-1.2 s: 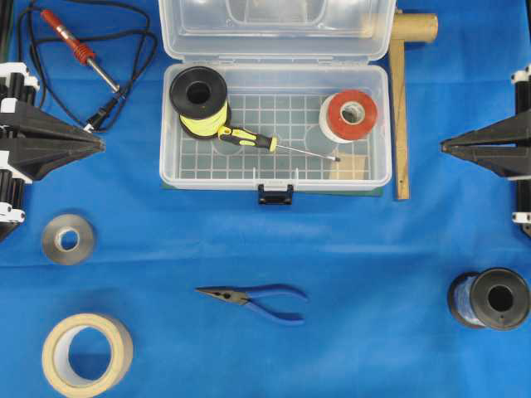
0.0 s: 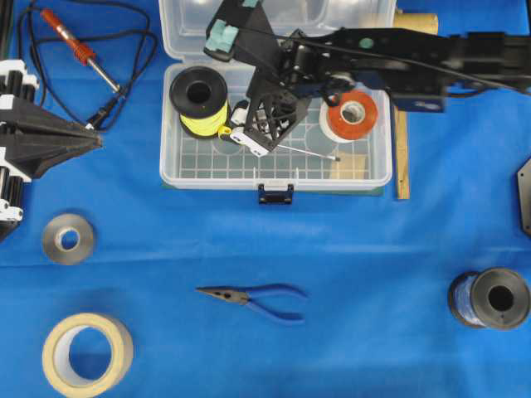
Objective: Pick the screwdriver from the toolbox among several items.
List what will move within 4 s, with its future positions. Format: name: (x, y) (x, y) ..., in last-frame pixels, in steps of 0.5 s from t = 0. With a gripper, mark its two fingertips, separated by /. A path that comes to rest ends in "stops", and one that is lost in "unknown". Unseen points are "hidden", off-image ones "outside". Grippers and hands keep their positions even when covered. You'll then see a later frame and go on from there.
yellow and black screwdriver: (276, 144) (276, 144) (280, 141) (287, 145) (275, 237) (268, 274) (268, 268) stops
robot's left gripper: (92, 141)/(91, 147) (90, 140)/(89, 146) (83, 139)/(83, 145) (81, 134)/(81, 140) (81, 128)/(80, 134) (78, 116)/(78, 122) (78, 116)/(78, 122) (75, 117)/(75, 122) (60, 120)/(60, 126)
robot's right gripper: (233, 127)/(257, 93) (245, 148)/(269, 118) (255, 144)/(265, 131) (264, 125)/(275, 109) (237, 256)/(243, 235) (232, 286)/(237, 267) (237, 289)/(248, 247) (271, 256)/(280, 205) (401, 226)/(400, 170)

